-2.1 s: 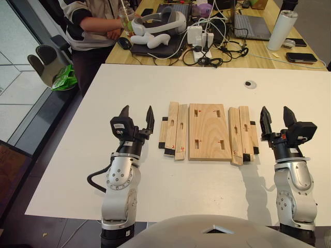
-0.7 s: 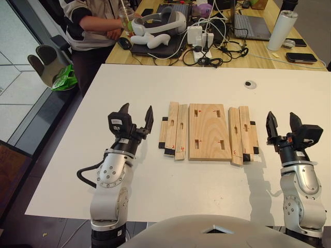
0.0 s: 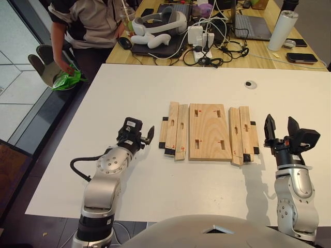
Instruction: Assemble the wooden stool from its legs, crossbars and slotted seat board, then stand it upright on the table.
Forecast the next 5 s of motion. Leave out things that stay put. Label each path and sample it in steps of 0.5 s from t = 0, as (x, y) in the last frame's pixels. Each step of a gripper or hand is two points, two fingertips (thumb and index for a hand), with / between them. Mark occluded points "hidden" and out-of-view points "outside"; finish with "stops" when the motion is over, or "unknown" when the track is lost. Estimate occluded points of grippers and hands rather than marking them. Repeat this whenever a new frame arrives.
short wooden crossbar with black ends: (163, 133) (163, 133) (164, 133) (164, 132) (163, 132) (154, 130) (168, 102) (181, 75) (195, 48) (190, 67) (186, 86)
left gripper: (133, 124)/(154, 126) (142, 135)/(158, 145) (146, 133)/(161, 140) (150, 131)/(163, 135) (159, 133)/(169, 135) (144, 135)/(151, 138) (155, 110)/(162, 115) (166, 85)/(173, 91) (177, 60)/(184, 68) (176, 75)/(182, 82) (175, 91)/(180, 96)
right gripper: (269, 114)/(290, 116) (269, 110)/(289, 113) (270, 108)/(290, 112) (272, 107)/(292, 111) (270, 103)/(291, 106) (268, 104)/(288, 107) (248, 89)/(264, 92) (227, 74)/(239, 76) (207, 59)/(215, 60) (198, 76)/(204, 82) (189, 92)/(194, 103)
hand on the left: (74, 70)/(72, 76) (67, 57)/(58, 59) (58, 61)/(53, 65) (50, 66)/(49, 71) (56, 71)/(55, 77) stops

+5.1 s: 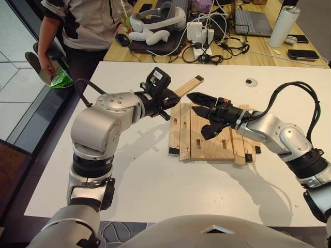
short wooden crossbar with black ends: (185, 90) (186, 91) (191, 88) (190, 88) (226, 71) (261, 102) (269, 122) (266, 116) (261, 116) (257, 116) (256, 117)
left gripper: (174, 94)/(180, 99) (176, 95)/(183, 99) (180, 95)/(186, 100) (180, 92)/(187, 98) (162, 61)/(174, 62) (139, 60)/(152, 57) (132, 73)/(145, 70) (132, 84)/(145, 82) (133, 91)/(146, 88) stops
right gripper: (187, 95)/(191, 107) (191, 80)/(192, 96) (188, 84)/(190, 93) (187, 85)/(189, 92) (219, 60)/(223, 63) (258, 92)/(263, 92) (268, 117)/(274, 117) (264, 114)/(271, 114) (259, 115)/(266, 115) (255, 115)/(263, 116) (254, 116)/(261, 117)
hand on the left: (55, 70)/(53, 76) (55, 70)/(53, 76) (55, 70)/(53, 76) (55, 70)/(53, 76) (55, 69)/(53, 75) (60, 79)/(59, 86) (74, 61)/(76, 67) (111, 29)/(115, 30) (129, 20)/(135, 17) stops

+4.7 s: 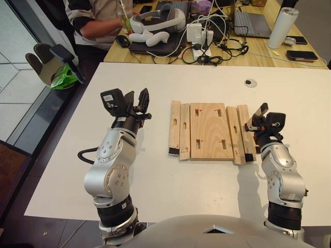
short wooden crossbar with black ends: (257, 116) (256, 118) (265, 85) (260, 101) (251, 98) (253, 99) stops
wooden leg with black tip: (247, 133) (247, 134) (254, 106) (253, 121) (244, 115) (246, 116) stops
left gripper: (133, 91)/(146, 88) (133, 91)/(146, 88) (133, 86)/(146, 83) (135, 84)/(148, 81) (137, 82)/(150, 80) (139, 82)/(153, 79) (141, 81)/(155, 79) stops
right gripper: (254, 115)/(262, 116) (254, 117)/(261, 117) (262, 84)/(270, 85) (258, 101)/(265, 101) (249, 98)/(257, 98) (249, 102)/(257, 102) (249, 96)/(259, 96) (255, 53)/(268, 52) (262, 22)/(278, 20) (266, 20)/(282, 17) (269, 16)/(287, 14)

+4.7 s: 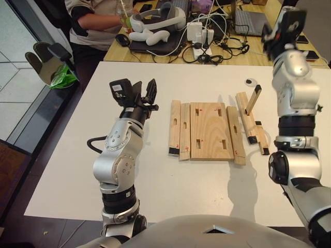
short wooden crossbar with black ends: (253, 100) (253, 100) (253, 100) (253, 100) (224, 110) (224, 110) (224, 110) (227, 109) (231, 93) (227, 17) (201, 25)
wooden leg with black tip: (247, 118) (247, 118) (247, 118) (247, 118) (241, 116) (242, 116) (242, 116) (245, 116) (247, 102) (238, 34) (220, 32)
left gripper: (141, 81)/(154, 79) (143, 82)/(156, 79) (144, 83)/(157, 80) (144, 82)/(157, 80) (143, 82)/(156, 80) (146, 83)/(159, 80) (147, 83)/(160, 80) (149, 83)/(162, 81) (149, 81)/(162, 79) (149, 60)/(163, 56) (190, 70)/(208, 71)
right gripper: (266, 24)/(282, 21) (272, 11)/(290, 9) (273, 10)/(291, 10) (257, 61)/(269, 63) (219, 105)/(226, 104) (246, 77)/(259, 78) (238, 91)/(248, 82) (242, 102)/(249, 96) (247, 90)/(252, 82) (253, 14)/(259, 18) (229, 13)/(236, 17)

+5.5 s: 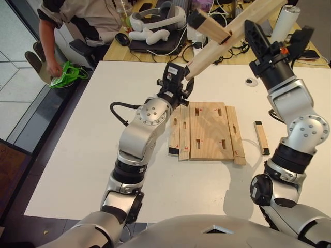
short wooden crossbar with black ends: (210, 27) (237, 101) (241, 110) (248, 114) (241, 115) (241, 123) (252, 133) (245, 118) (222, 101) (215, 98) (215, 99)
slotted wooden seat board: (210, 132) (210, 132) (210, 132) (210, 132) (212, 132) (218, 134) (227, 137) (224, 127) (209, 113) (205, 110) (205, 110)
wooden leg marked 3: (235, 135) (235, 135) (235, 135) (235, 135) (238, 135) (243, 135) (252, 134) (257, 132) stops
wooden leg with black tip: (234, 33) (257, 105) (260, 115) (267, 118) (263, 117) (268, 118) (280, 122) (271, 110) (248, 95) (241, 93) (241, 93)
short wooden crossbar with black ends: (261, 138) (261, 138) (261, 138) (261, 138) (261, 138) (262, 138) (265, 138) (268, 136) hidden hidden (268, 136)
left gripper: (181, 73)/(194, 78) (138, 95)/(152, 94) (123, 76)/(136, 72) (119, 78)/(132, 73) (119, 78)/(133, 73) (116, 77)/(131, 71) (109, 74)/(124, 67) (110, 69)/(125, 62) (117, 61)/(133, 56) (119, 60)/(135, 56) (116, 63)/(132, 59)
right gripper: (247, 20)/(254, 24) (266, 94)/(274, 97) (269, 106)/(276, 109) (276, 108)/(283, 111) (269, 108)/(279, 110) (271, 111)/(284, 113) (281, 120)/(296, 120) (273, 106)/(286, 106) (245, 93)/(258, 93) (250, 114)/(264, 113) (274, 149)/(291, 148)

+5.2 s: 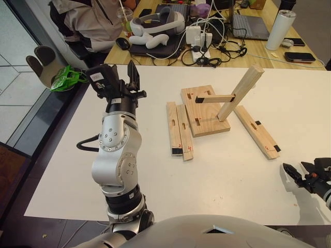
wooden leg marked 2: (174, 128) (174, 128) (174, 128) (171, 128) (167, 127) (166, 126) (149, 113) (123, 53) (134, 12) (161, 9) (170, 12)
left gripper: (115, 65)/(131, 60) (136, 95)/(150, 95) (156, 126)/(169, 130) (163, 141)/(175, 146) (158, 144)/(170, 148) (154, 142)/(164, 146) (139, 123)/(149, 126) (112, 65)/(127, 69) (123, 19)/(137, 32) (150, 8)/(157, 29) (157, 15)/(162, 35)
right gripper: (283, 163)/(301, 162) (265, 137)/(285, 137) (248, 110)/(268, 112) (240, 98)/(261, 101) (240, 96)/(262, 99) (241, 94)/(263, 96) (240, 90)/(262, 91) (235, 69)/(254, 73) (216, 28)/(226, 46) (196, 0)/(194, 22) (192, 0)/(180, 11)
hand on the left: outside outside outside outside outside outside (91, 5)/(97, 7) (116, 10)/(122, 10) (131, 13)/(138, 12) stops

